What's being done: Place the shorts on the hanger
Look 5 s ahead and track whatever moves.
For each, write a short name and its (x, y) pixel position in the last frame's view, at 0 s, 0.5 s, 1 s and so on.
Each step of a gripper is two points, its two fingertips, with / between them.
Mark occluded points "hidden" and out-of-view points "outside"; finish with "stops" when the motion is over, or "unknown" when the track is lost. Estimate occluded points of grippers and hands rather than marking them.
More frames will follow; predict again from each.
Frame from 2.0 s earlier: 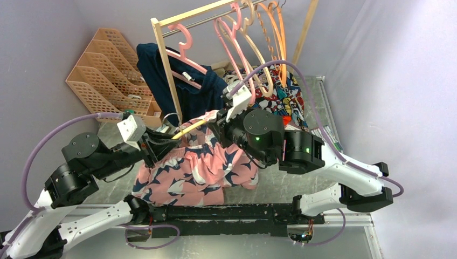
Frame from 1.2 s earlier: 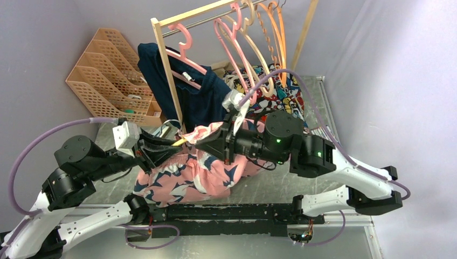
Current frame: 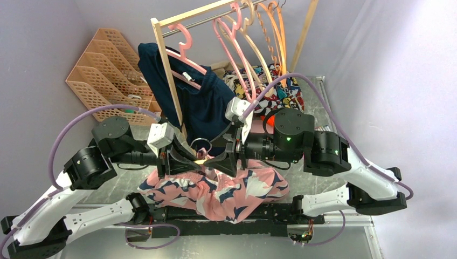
yellow hanger: (203, 167) (203, 168) (221, 165) (227, 162) (229, 158) (222, 161) (218, 163) (214, 164) (209, 164) (204, 163) (201, 162)
robot's left gripper: (201, 165)/(201, 167) (201, 166)/(201, 168) (179, 144)/(180, 171) (167, 139)/(172, 154) (169, 140)/(169, 140) (167, 123)/(173, 155) (209, 142)/(205, 171) (213, 149)/(211, 167) (210, 160)/(209, 162) (198, 160)/(198, 162) (199, 158)/(199, 161)
robot's right gripper: (204, 162)/(209, 143) (199, 156)/(199, 155) (215, 151)/(215, 151) (227, 146)/(227, 146) (229, 145)/(229, 144) (224, 146)/(224, 146) (215, 151)/(215, 151) (210, 153)/(210, 152) (208, 155)/(210, 150) (230, 155)/(235, 140) (222, 158)/(224, 153)

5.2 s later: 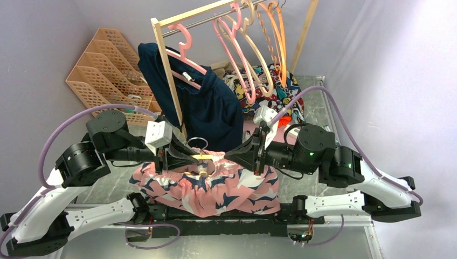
pink shark-print shorts: (207, 183) (211, 178) (201, 165) (189, 155) (183, 157) (175, 166) (173, 174) (173, 168) (173, 163) (182, 171) (197, 180)
yellow hanger: (201, 162) (196, 158) (174, 147) (152, 138) (139, 142) (117, 156) (114, 163) (121, 151) (131, 141) (161, 148) (189, 154)
robot's left gripper: (198, 158)/(198, 161) (196, 156)/(196, 158) (167, 135)/(168, 138) (156, 131)/(156, 134) (141, 134)/(141, 137) (116, 150)/(117, 154) (108, 163)/(108, 167) (112, 143)/(112, 146) (126, 135)/(127, 137) (168, 146)/(168, 149) (200, 154)/(199, 156)
robot's right gripper: (225, 154)/(225, 154) (235, 135)/(235, 135) (251, 125)/(260, 115) (249, 142)/(260, 131) (254, 140)/(267, 129) (256, 159)/(266, 142) (249, 186)/(252, 171) (259, 184)/(259, 184) (244, 188)/(247, 171) (246, 143)/(253, 122) (207, 158)/(211, 137)

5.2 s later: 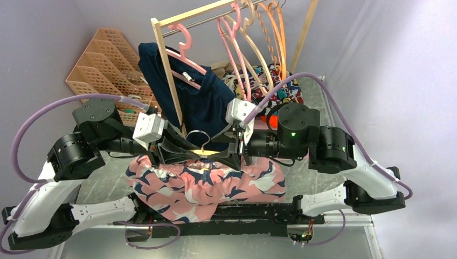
pink shark-print shorts: (204, 185) (204, 185) (213, 174) (221, 167) (222, 169) (217, 164) (223, 166) (234, 175) (239, 179) (242, 182) (243, 182)
yellow hanger: (204, 157) (205, 157) (222, 147) (232, 141) (234, 142) (241, 139) (234, 139) (224, 147) (227, 155) (232, 159) (236, 157)
robot's left gripper: (200, 155)/(200, 158) (204, 155)/(204, 158) (189, 133)/(192, 166) (153, 126)/(165, 147) (159, 122)/(167, 131) (141, 113)/(156, 132) (49, 111)/(67, 139) (108, 105)/(124, 135) (201, 126)/(203, 155) (204, 134)/(206, 160) (174, 139)/(179, 159)
robot's right gripper: (208, 156)/(211, 140) (206, 155)/(206, 152) (218, 147)/(218, 144) (232, 136)/(233, 134) (234, 139)/(235, 137) (235, 135)/(236, 132) (237, 120)/(238, 117) (233, 143)/(234, 141) (226, 156)/(227, 153) (234, 158)/(235, 155) (237, 156)/(238, 153)

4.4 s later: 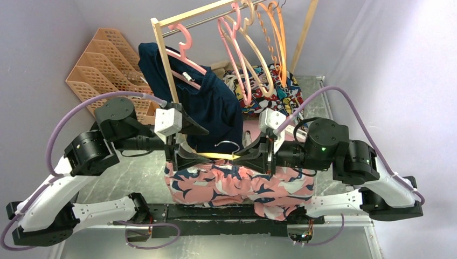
pink shark-print shorts: (241, 182) (243, 182) (243, 182) (243, 182) (241, 182) (239, 181) (231, 179) (220, 176) (227, 178) (220, 174) (222, 178)
yellow hanger: (231, 159) (236, 157) (235, 157) (235, 157) (233, 158) (231, 158) (229, 156) (226, 152) (226, 152) (223, 144) (226, 149)
robot's left gripper: (208, 135)/(209, 160) (173, 139)/(177, 159) (180, 141)/(184, 156) (182, 144)/(185, 154) (186, 152)/(186, 152) (199, 151)/(199, 154) (183, 128)/(184, 163) (217, 131)/(212, 162) (218, 147)/(218, 150) (215, 140)/(215, 144) (217, 146)/(216, 150)
robot's right gripper: (233, 158)/(234, 156) (237, 156)/(238, 153) (236, 156)/(236, 154) (236, 156)/(236, 154) (234, 157)/(235, 154) (230, 158)/(230, 156) (233, 152)/(233, 149) (226, 150)/(227, 147) (227, 148)/(228, 146) (250, 145)/(256, 123) (229, 157)/(235, 136)

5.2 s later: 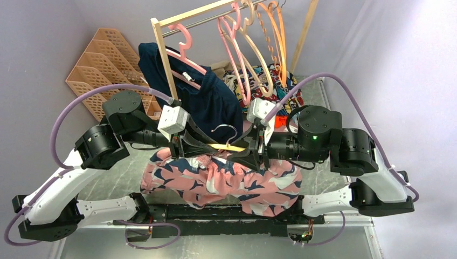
pink shark-print shorts: (224, 180) (226, 180) (233, 173) (261, 177) (258, 180) (255, 178) (252, 173) (259, 161) (273, 143) (286, 133) (296, 133)
yellow hanger: (227, 152) (231, 154) (250, 147) (268, 147) (264, 152) (264, 148) (263, 139) (274, 127) (296, 110) (311, 100) (316, 98)
robot's left gripper: (218, 148)/(217, 152) (219, 150)/(218, 154) (209, 124)/(209, 158) (191, 113)/(200, 145) (192, 85)/(210, 108) (201, 71)/(217, 89) (199, 81)/(214, 98) (196, 89)/(211, 105) (190, 94)/(204, 109) (184, 97)/(198, 112) (187, 97)/(201, 111)
robot's right gripper: (227, 157)/(230, 146) (230, 153)/(231, 151) (251, 142)/(252, 140) (270, 142)/(271, 141) (268, 145)/(269, 144) (265, 144)/(267, 143) (263, 134)/(265, 133) (269, 131)/(270, 130) (299, 113)/(300, 114) (338, 75)/(340, 75) (320, 92)/(322, 92)

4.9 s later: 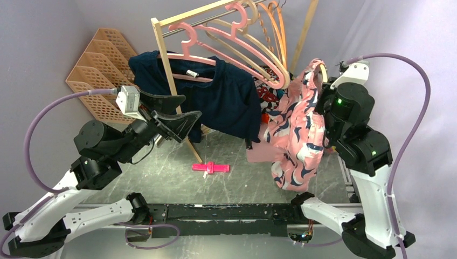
pink shark-print shorts: (297, 132) (288, 145) (280, 151) (273, 152) (264, 135) (252, 121) (247, 107) (242, 96) (236, 91) (232, 86) (228, 94)
yellow hanger: (319, 96) (291, 113) (273, 123) (262, 123) (254, 97) (238, 79) (241, 62) (237, 55) (232, 50) (229, 49) (219, 60)
robot's left gripper: (186, 97)/(201, 111) (188, 94)/(203, 107) (186, 94)/(201, 106) (175, 96)/(191, 107) (155, 119)/(170, 127) (148, 135)/(163, 140) (142, 144)/(157, 148) (141, 149)/(156, 152) stops
robot's right gripper: (324, 90)/(326, 91) (287, 113)/(289, 113) (267, 119)/(268, 118) (261, 119)/(262, 118) (256, 90)/(257, 89) (234, 77)/(235, 76) (238, 56)/(239, 55) (237, 49)/(238, 49) (231, 45)/(232, 44) (230, 42)/(231, 41) (221, 59)/(222, 58)

